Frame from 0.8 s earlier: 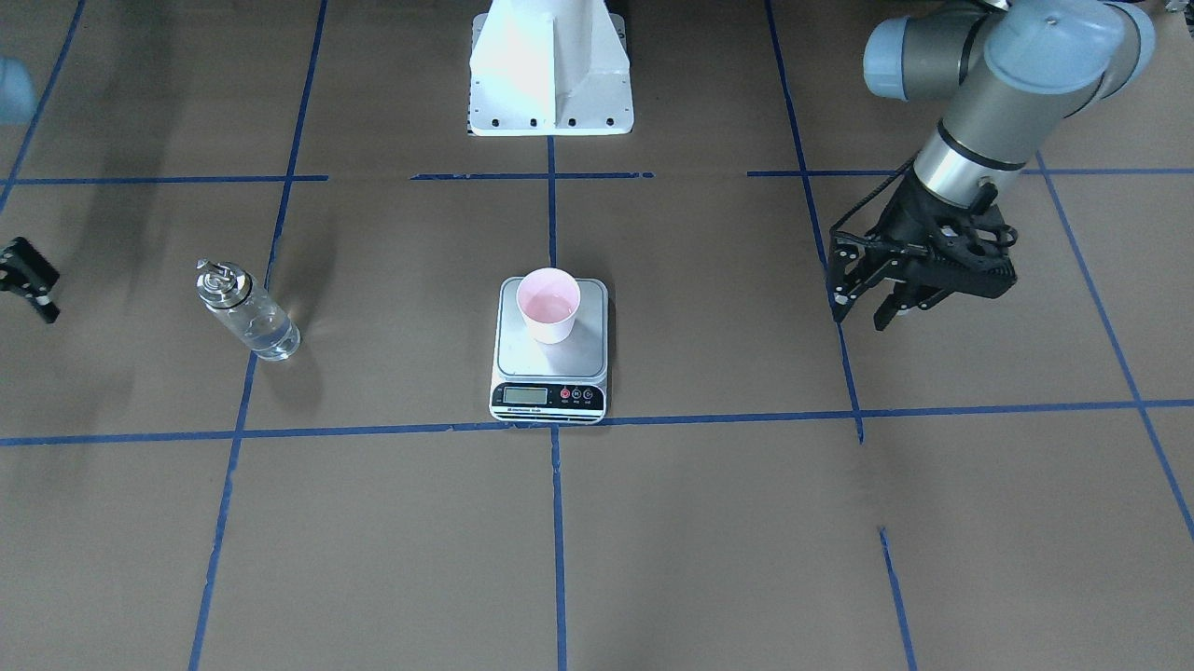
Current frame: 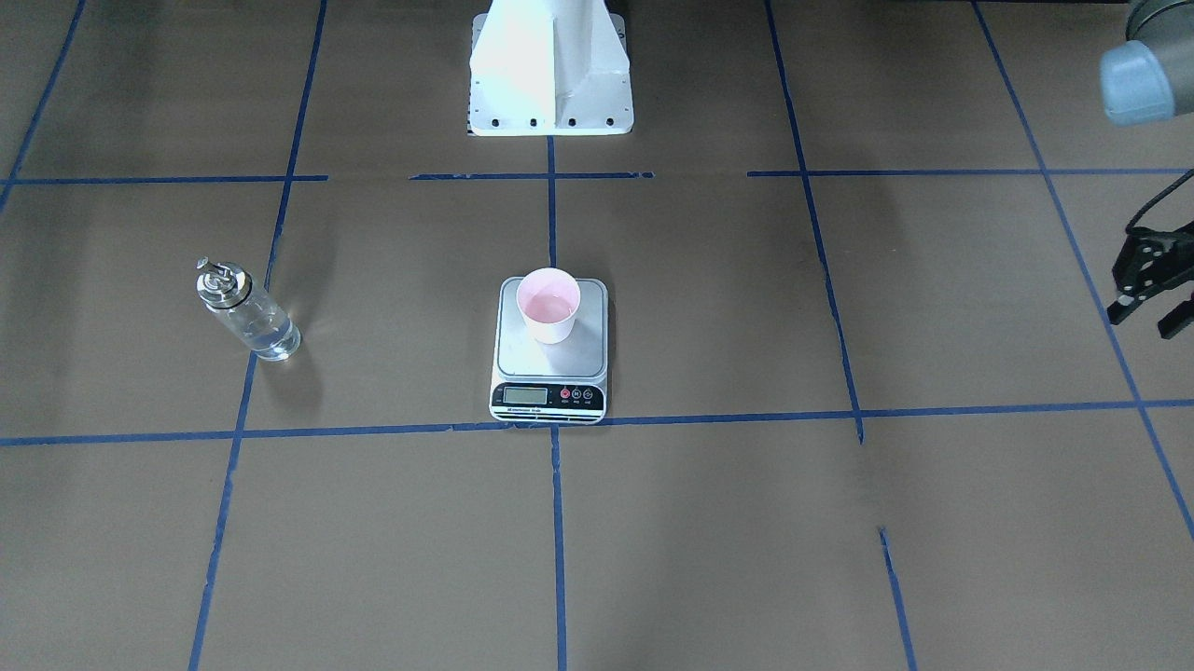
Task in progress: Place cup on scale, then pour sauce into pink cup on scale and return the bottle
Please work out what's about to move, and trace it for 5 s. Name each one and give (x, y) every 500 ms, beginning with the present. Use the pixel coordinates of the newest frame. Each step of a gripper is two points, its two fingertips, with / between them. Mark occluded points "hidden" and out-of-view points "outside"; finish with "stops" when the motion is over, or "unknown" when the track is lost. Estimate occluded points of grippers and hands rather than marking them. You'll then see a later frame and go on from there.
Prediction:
robot's left gripper: (1156, 332)/(1111, 319) (1191, 293)/(1135, 275) outside/(1131, 258) outside outside outside stops

